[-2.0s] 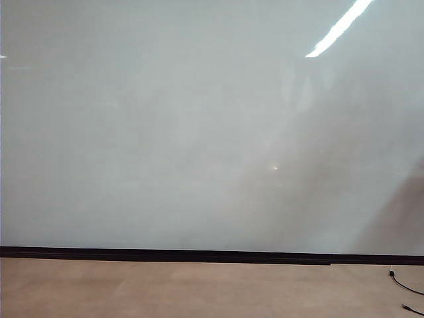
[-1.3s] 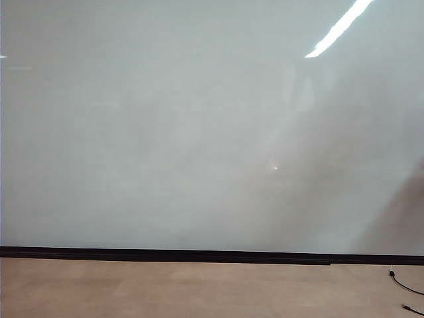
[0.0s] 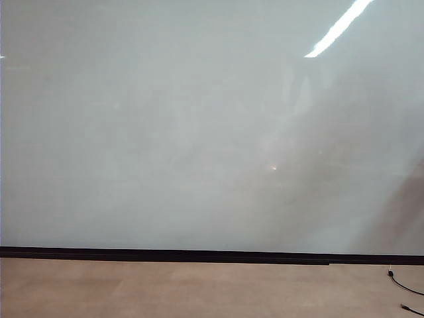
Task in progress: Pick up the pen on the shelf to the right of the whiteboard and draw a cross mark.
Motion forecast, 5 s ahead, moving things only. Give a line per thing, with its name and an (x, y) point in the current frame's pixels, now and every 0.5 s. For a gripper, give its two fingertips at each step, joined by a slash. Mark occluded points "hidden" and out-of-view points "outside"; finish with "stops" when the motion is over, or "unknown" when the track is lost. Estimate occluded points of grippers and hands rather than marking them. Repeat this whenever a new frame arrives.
white marker pen with black tip: hidden hidden hidden hidden hidden hidden hidden hidden (356, 102) (287, 97) (219, 91)
robot's right gripper: outside outside outside outside outside outside outside outside (358, 90)/(363, 91) (284, 91)/(288, 93) (225, 87)/(229, 89)

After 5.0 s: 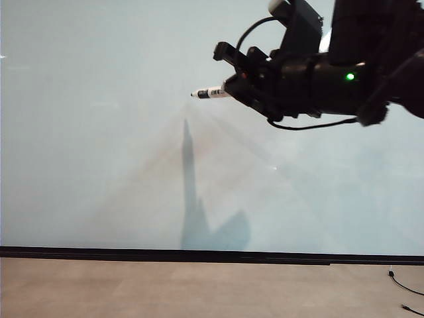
white marker pen with black tip: (220, 91) (200, 71) (197, 64) (197, 62) (203, 73) (215, 84) (227, 96) (242, 110) (246, 114) (220, 85) (197, 102)
robot's right gripper: (226, 88)/(229, 90) (206, 64)/(209, 66) (201, 56)/(204, 59) (205, 59)/(208, 61) (209, 68)/(213, 70) (217, 75)/(220, 77) (234, 91)/(237, 93) (250, 107)/(254, 109) (262, 118)/(266, 119) (228, 73)/(232, 74) (195, 95)/(199, 95)

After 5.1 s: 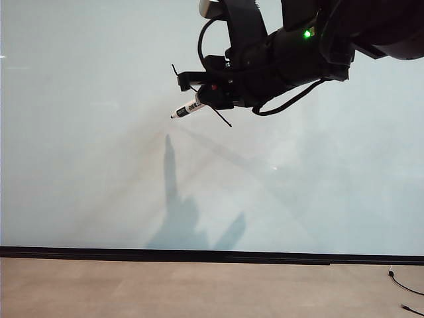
white marker pen with black tip: (193, 105) (188, 108) (188, 106) (192, 103) (201, 96) (216, 88) (230, 80) (243, 62) (254, 47) (298, 45) (356, 42)
robot's right gripper: (197, 97)/(201, 97) (192, 100)/(196, 100) (195, 99)/(199, 98) (199, 94)/(202, 94) (207, 85)/(211, 85) (219, 79)/(223, 78) (235, 69)/(239, 68) (249, 49)/(253, 48) (263, 33)/(267, 32) outside (376, 0)/outside

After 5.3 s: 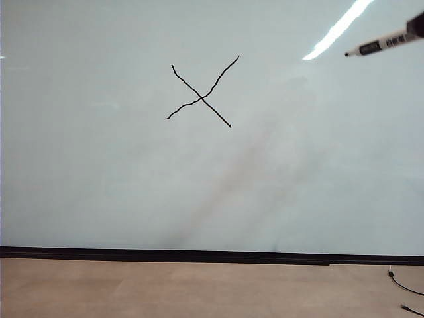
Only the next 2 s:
white marker pen with black tip: (392, 41) (407, 63) (417, 84) hidden hidden
robot's right gripper: (413, 17)/(418, 16) outside outside outside outside

